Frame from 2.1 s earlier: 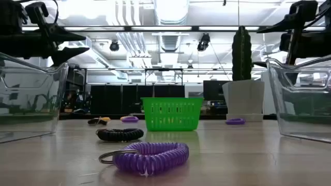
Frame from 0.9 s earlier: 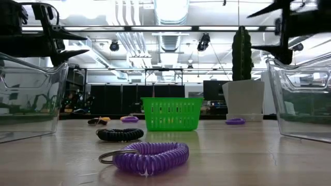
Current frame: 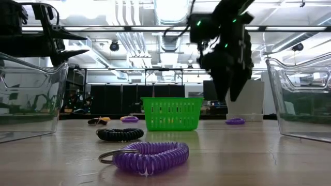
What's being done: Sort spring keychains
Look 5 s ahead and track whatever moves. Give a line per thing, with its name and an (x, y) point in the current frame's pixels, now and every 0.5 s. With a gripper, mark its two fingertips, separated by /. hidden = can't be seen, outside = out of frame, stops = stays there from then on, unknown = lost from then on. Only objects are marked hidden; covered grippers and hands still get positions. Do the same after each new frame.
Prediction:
purple spring keychain: (235, 121) (235, 121) (235, 121) (236, 119) (245, 69) hidden hidden hidden hidden hidden hidden
robot's left gripper: (89, 53)/(88, 44) (89, 53)/(88, 44) (89, 53)/(88, 44) (89, 53)/(88, 44) (89, 54)/(88, 44) (89, 53)/(88, 44) (88, 46)/(88, 36) (88, 39)/(87, 29) (90, 44)/(89, 35) stops
robot's right gripper: (221, 103)/(232, 103) (223, 121)/(233, 118) (227, 131)/(232, 130) (226, 117)/(227, 117) (244, 50)/(244, 50) outside outside outside/(309, 16) (176, 4)/(187, 30) (156, 95)/(173, 106) (160, 162)/(177, 158)

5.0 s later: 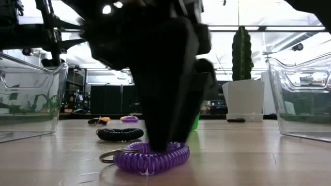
robot's left gripper: (90, 45)/(89, 36) (90, 45)/(89, 36) (90, 45)/(89, 36) (90, 47)/(90, 38) (90, 49)/(90, 39) (90, 53)/(90, 43) (90, 50)/(90, 41) (98, 44)/(101, 36) (121, 74)/(127, 70) (127, 106)/(133, 105) (126, 118)/(130, 118)
robot's right gripper: (160, 162)/(177, 158) (173, 158)/(174, 158) outside outside outside outside outside outside outside outside outside

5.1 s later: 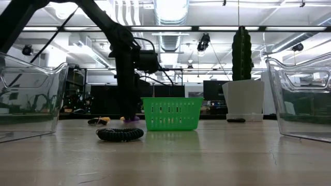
purple spring keychain: (131, 119) (130, 120) (139, 69) hidden hidden hidden hidden hidden hidden hidden hidden
robot's left gripper: (127, 118)/(131, 119) (128, 120)/(128, 120) (140, 66)/(140, 66) outside outside outside outside outside outside outside outside

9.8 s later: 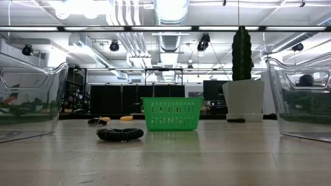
black spring keychain: (97, 122) (97, 122) (97, 122) (97, 122) (97, 122) (97, 122) (97, 122) (97, 122) (98, 122) (131, 74) (151, 66)
robot's left gripper: outside outside outside outside outside (110, 66)/(117, 61) (100, 106)/(107, 106) (98, 123)/(105, 124) (100, 123)/(100, 123) (132, 68)/(132, 68) (156, 56)/(156, 56)

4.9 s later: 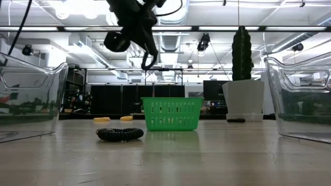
black spring keychain: (149, 60) (159, 91) (167, 111) (173, 117) (179, 123) stops
robot's left gripper: (152, 51)/(152, 51) (160, 96)/(160, 95) (166, 87)/(174, 81) (157, 10)/outside outside outside outside outside outside outside outside
robot's right gripper: outside outside outside outside/(232, 10) (217, 56)/(228, 60) (223, 97)/(231, 96) (226, 116)/(232, 114) (222, 106)/(231, 108) (209, 88)/(223, 89) (226, 101)/(243, 100) (239, 111)/(256, 109)

